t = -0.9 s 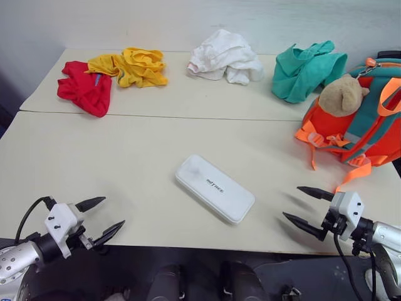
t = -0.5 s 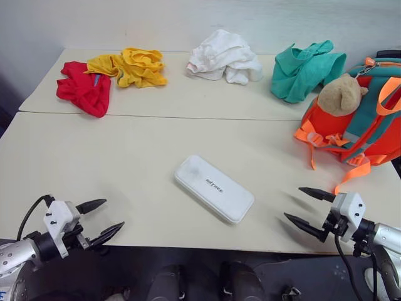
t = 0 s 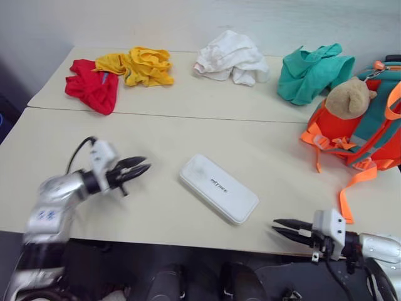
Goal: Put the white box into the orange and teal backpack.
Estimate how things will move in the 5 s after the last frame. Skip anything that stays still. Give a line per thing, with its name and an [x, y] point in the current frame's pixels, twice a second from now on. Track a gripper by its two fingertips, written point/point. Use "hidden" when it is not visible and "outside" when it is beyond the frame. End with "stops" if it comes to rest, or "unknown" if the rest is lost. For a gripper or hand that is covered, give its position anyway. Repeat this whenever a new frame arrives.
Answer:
white box: [216, 189] [216, 189] [216, 185] [218, 184] [215, 184] [213, 183] [206, 175] [183, 182] [174, 190] [139, 162] [107, 149]
orange and teal backpack: [362, 114] [362, 114] [362, 114] [362, 114] [362, 114] [362, 114] [362, 114] [362, 114] [357, 109] [343, 104] [255, 134]
tan plush zipper charm: [342, 96] [342, 96] [342, 96] [342, 96] [342, 96] [342, 96] [342, 96] [342, 96] [333, 91] [294, 85] [200, 146]
left gripper: [147, 158]/[152, 165] [181, 160]/[182, 162] [177, 180]/[179, 182] [154, 173]/[161, 177] [173, 176]/[182, 174] [183, 181]/[193, 177] [177, 179]/[186, 176] [150, 190]/[160, 191] [142, 198]/[153, 201] [115, 178]/[124, 177] [90, 169]/[96, 166]
right gripper: [273, 220]/[271, 226] [253, 214]/[253, 216] [255, 195]/[254, 197] [263, 186]/[262, 188] [256, 188]/[256, 190] [253, 186]/[252, 190] [270, 187]/[268, 191] [345, 176]/[343, 179] [329, 131]/[327, 135] [286, 108]/[283, 112] [234, 167]/[231, 174]

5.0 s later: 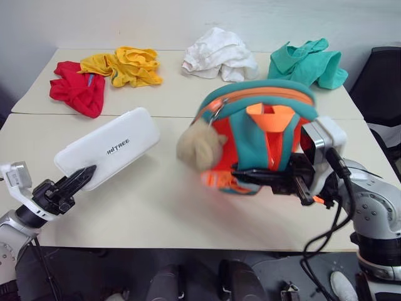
white box: [107, 149] [100, 115] [128, 149] [173, 154] [213, 138] hidden hidden hidden hidden hidden hidden
orange and teal backpack: [255, 134] [237, 140] [240, 141] [244, 142] [243, 141] [241, 139] [240, 137] stops
tan plush zipper charm: [200, 146] [214, 167] [216, 178] [214, 181] [205, 171] [201, 165] [206, 159] [209, 150] [194, 148] [179, 163] [167, 172]
left gripper: [90, 169]/[96, 166] [74, 148]/[85, 144] [96, 165]/[109, 171] [141, 155]/[149, 170] [177, 135]/[181, 157] [159, 137]/[158, 167] [179, 145]/[180, 186] [194, 144]/[197, 168] [182, 146]/[186, 157] [170, 163]/[175, 173] [154, 179]/[169, 190]
right gripper: [234, 167]/[231, 174] [239, 172]/[237, 177] [236, 171]/[234, 176] [232, 170]/[231, 175] [228, 169]/[226, 174] [225, 163]/[224, 167] [227, 159]/[225, 162] [227, 157]/[225, 161] [224, 154]/[222, 158] [228, 153]/[225, 157] [230, 153]/[227, 157]

